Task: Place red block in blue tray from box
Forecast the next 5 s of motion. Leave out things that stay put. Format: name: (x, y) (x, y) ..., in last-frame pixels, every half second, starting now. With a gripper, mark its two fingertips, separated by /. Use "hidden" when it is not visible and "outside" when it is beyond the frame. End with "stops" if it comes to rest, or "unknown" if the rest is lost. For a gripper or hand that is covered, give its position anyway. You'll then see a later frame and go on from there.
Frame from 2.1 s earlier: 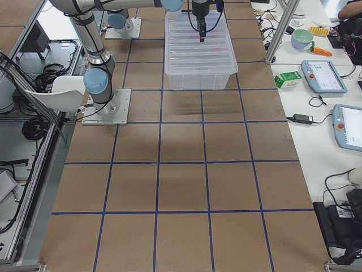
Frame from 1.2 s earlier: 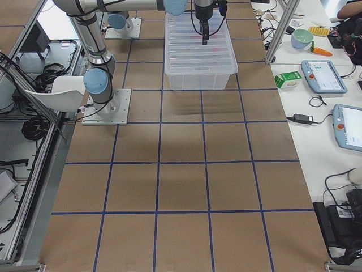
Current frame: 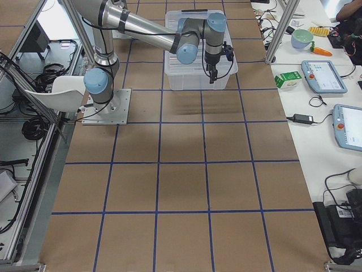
clear plastic box lid: (200, 42) (201, 47) (201, 53) (201, 60) (200, 63) stops
robot's left gripper: outside outside outside outside outside outside outside (199, 5)/(203, 11) (195, 17)/(201, 23) (195, 22)/(200, 28) (195, 26)/(201, 32)
robot's right gripper: (209, 71)/(212, 83) (211, 78)/(213, 91) (212, 86)/(215, 100) (212, 95)/(214, 109) (211, 100)/(212, 115) (211, 100)/(212, 114) (215, 88)/(216, 103) (208, 64)/(210, 79) (204, 52)/(205, 67) (204, 34)/(205, 47) (204, 30)/(205, 41)

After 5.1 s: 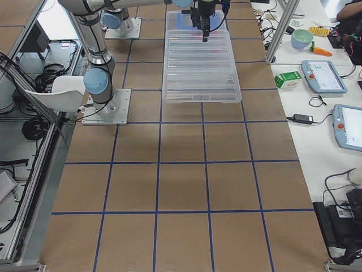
robot's left gripper: (196, 26)/(201, 33) (198, 27)/(202, 34) (198, 28)/(203, 35) (199, 31)/(203, 38) (199, 33)/(203, 40) (199, 34)/(203, 40) (201, 35)/(203, 38) (202, 33)/(204, 36) (201, 20)/(203, 23) (200, 1)/(202, 3) outside

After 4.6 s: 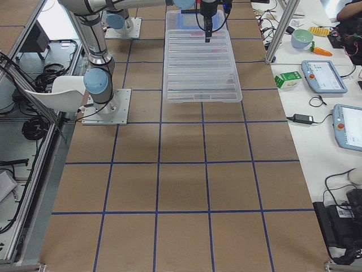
robot's left gripper: outside/(202, 1) outside (196, 9)/(196, 11) (197, 10)/(198, 13) outside outside stops
robot's right gripper: (207, 30)/(208, 42) (207, 30)/(208, 42) (206, 30)/(207, 42) (206, 30)/(207, 41) (206, 30)/(207, 41) (209, 35)/(211, 47) (214, 75)/(217, 90) (212, 102)/(215, 118) (205, 109)/(208, 125) (202, 107)/(205, 122) (202, 103)/(205, 118)

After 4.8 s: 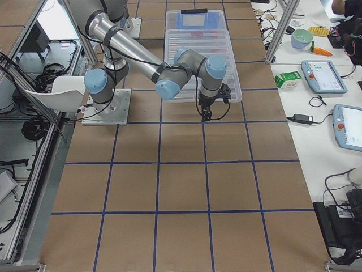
clear plastic box lid: (200, 66) (200, 59) (200, 52) (200, 45) (200, 41) stops
robot's right gripper: (201, 105)/(204, 120) (203, 98)/(206, 112) (205, 89)/(207, 103) (205, 81)/(207, 94) (205, 76)/(207, 89) (206, 75)/(208, 87) (215, 68)/(218, 80) (206, 44)/(208, 56) (199, 31)/(202, 42) stops

